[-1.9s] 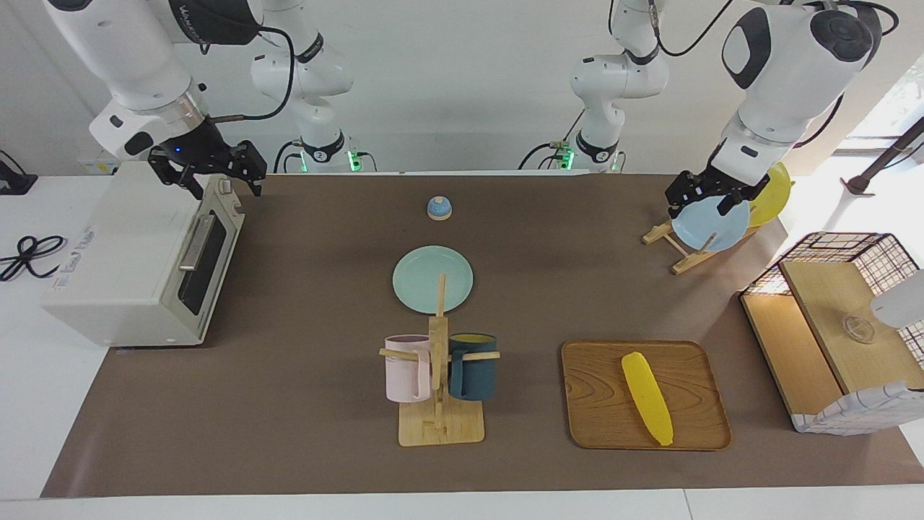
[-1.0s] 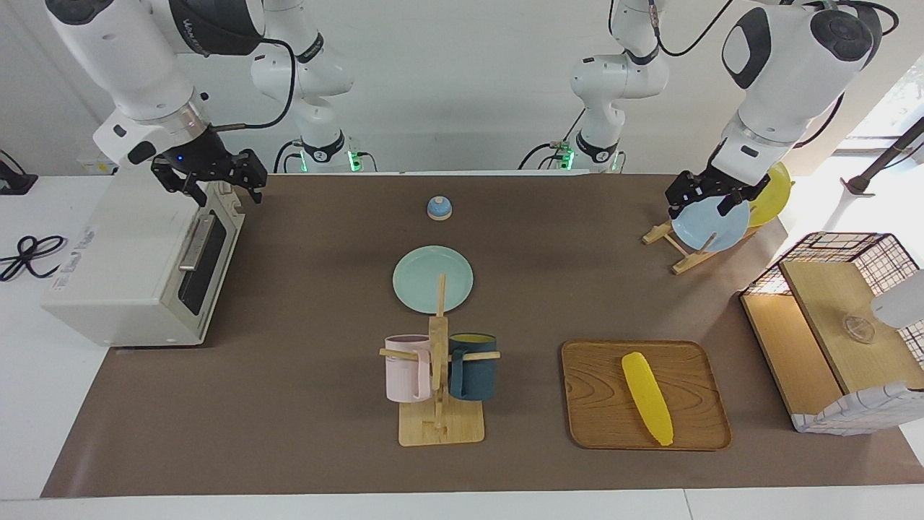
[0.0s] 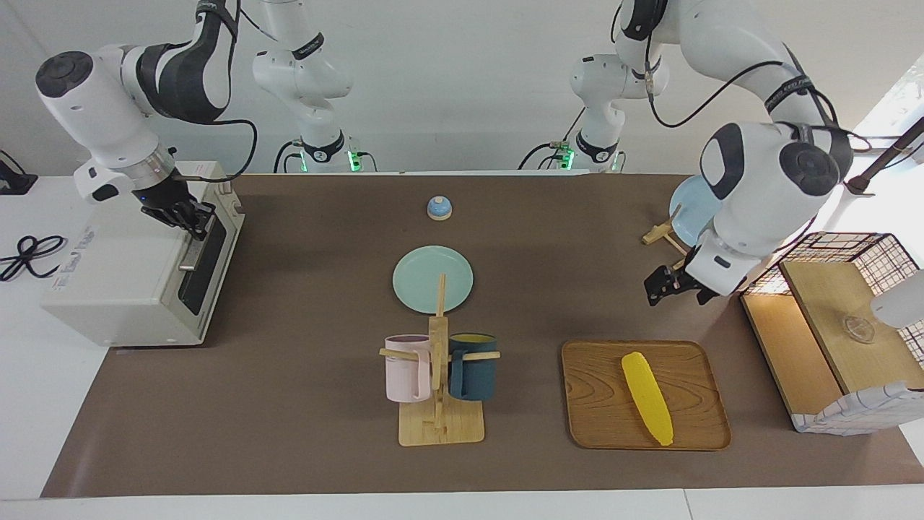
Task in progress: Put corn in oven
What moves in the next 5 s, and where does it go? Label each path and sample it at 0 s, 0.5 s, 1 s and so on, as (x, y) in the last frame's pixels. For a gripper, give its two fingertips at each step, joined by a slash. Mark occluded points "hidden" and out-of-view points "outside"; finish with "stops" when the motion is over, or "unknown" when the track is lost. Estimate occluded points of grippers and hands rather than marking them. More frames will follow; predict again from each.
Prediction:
yellow corn cob: (647, 397) (647, 397) (647, 397) (647, 400) (647, 387) (613, 336) (520, 276) (458, 266) (440, 274) stops
toaster oven door with glass window: (206, 264) (206, 264) (206, 264) (220, 268) (236, 274) (249, 282) stops
robot's left gripper: (655, 304)/(700, 302) (629, 375)/(672, 374) (620, 388)/(661, 387) (628, 391)/(654, 390) (631, 387)/(654, 386) (604, 327)/(628, 323) (501, 270)/(524, 268) (437, 257)/(458, 255) (423, 271)/(443, 270) (424, 275)/(455, 273) (489, 265)/(529, 259)
robot's right gripper: (200, 237)/(200, 237) (193, 239)/(194, 239) (195, 239)/(195, 239) (221, 244)/(221, 244) (273, 269)/(273, 269) (292, 288)/(292, 288) (301, 290)/(302, 290) (307, 287)/(307, 287) (284, 273)/(311, 273) (275, 269)/(317, 269) (302, 267)/(345, 264)

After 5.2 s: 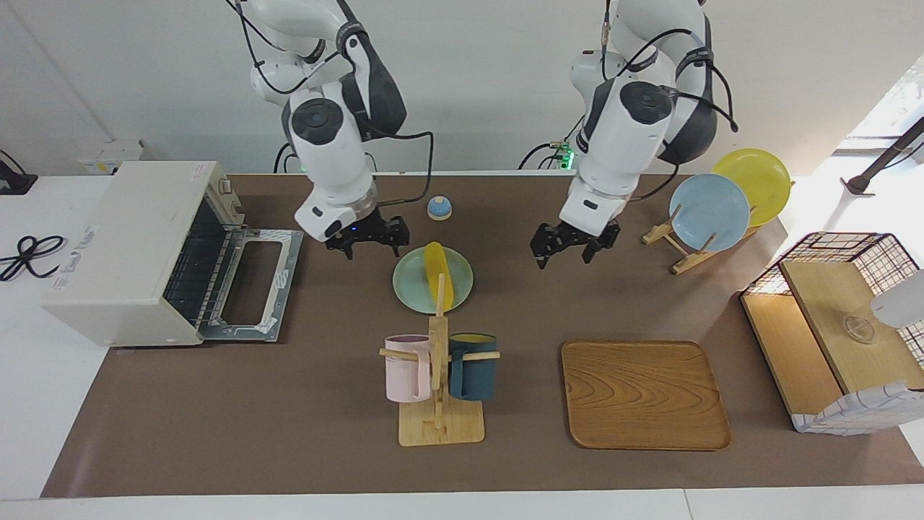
yellow corn cob: (439, 276) (439, 276) (438, 276) (425, 276) (375, 282) (270, 285) (194, 278) (181, 268) (195, 263) (204, 261) (204, 261)
pale green plate: (433, 279) (433, 279) (433, 279) (425, 280) (381, 281) (279, 285) (205, 279) (191, 270) (197, 267) stops
robot's left gripper: (542, 267)/(583, 262) (647, 248)/(690, 245) (662, 227)/(707, 224) (661, 226)/(706, 224) (677, 216)/(724, 214) stops
robot's right gripper: (350, 257)/(393, 255) (451, 261)/(490, 258) (459, 285)/(482, 283) (461, 281)/(465, 281) (430, 275)/(431, 275) (315, 290)/(316, 290) (231, 273)/(233, 273) (230, 272)/(232, 273) (233, 267)/(257, 271) (293, 281)/(294, 282) (299, 293)/(300, 293)

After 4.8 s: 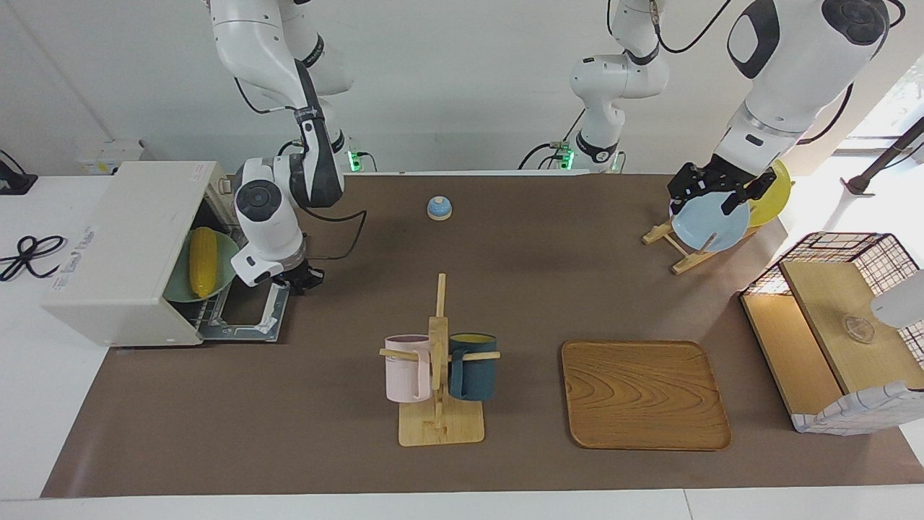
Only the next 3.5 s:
yellow corn cob: (204, 261) (204, 261) (185, 260) hidden hidden hidden hidden hidden
toaster oven door with glass window: (253, 285) (250, 282) (228, 271) (206, 264) stops
robot's right gripper: (300, 292)/(300, 292) (290, 286)/(290, 286) (257, 264)/(258, 264) (183, 251)/(194, 250) (193, 221)/(244, 216) (209, 191)/(262, 186) stops

